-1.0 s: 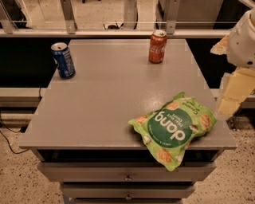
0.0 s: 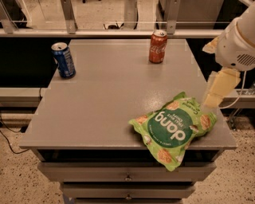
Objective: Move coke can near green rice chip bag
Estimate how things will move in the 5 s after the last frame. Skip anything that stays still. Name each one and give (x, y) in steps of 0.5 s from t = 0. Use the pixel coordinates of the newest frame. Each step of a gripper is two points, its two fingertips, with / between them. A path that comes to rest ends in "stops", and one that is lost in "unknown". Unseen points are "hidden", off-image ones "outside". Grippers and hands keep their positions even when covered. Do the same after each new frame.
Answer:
red coke can: (158, 47) (158, 47) (158, 47) (158, 47) (158, 47) (158, 47) (157, 47) (155, 47) (153, 48) (150, 53) (153, 60)
robot gripper: (205, 110)/(204, 49) (187, 95)/(195, 43) (172, 81)/(186, 38) (161, 69)/(179, 32) (155, 61)/(173, 28) (150, 56)/(169, 26) (148, 53)/(164, 28) (146, 51)/(159, 31) (144, 49)/(154, 35) (142, 54)/(150, 41) (145, 63)/(152, 47)

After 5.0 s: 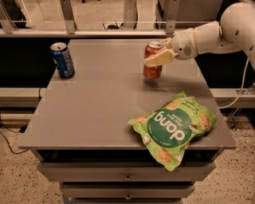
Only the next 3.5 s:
red coke can: (153, 60) (158, 68) (162, 75) (162, 83) (161, 88) stops
robot gripper: (145, 63)/(152, 47) (150, 71)/(157, 54) (155, 78)/(160, 61) (155, 87)/(161, 68) (158, 96)/(160, 69) (164, 106)/(161, 66) (177, 103)/(171, 59) (186, 97)/(179, 53)

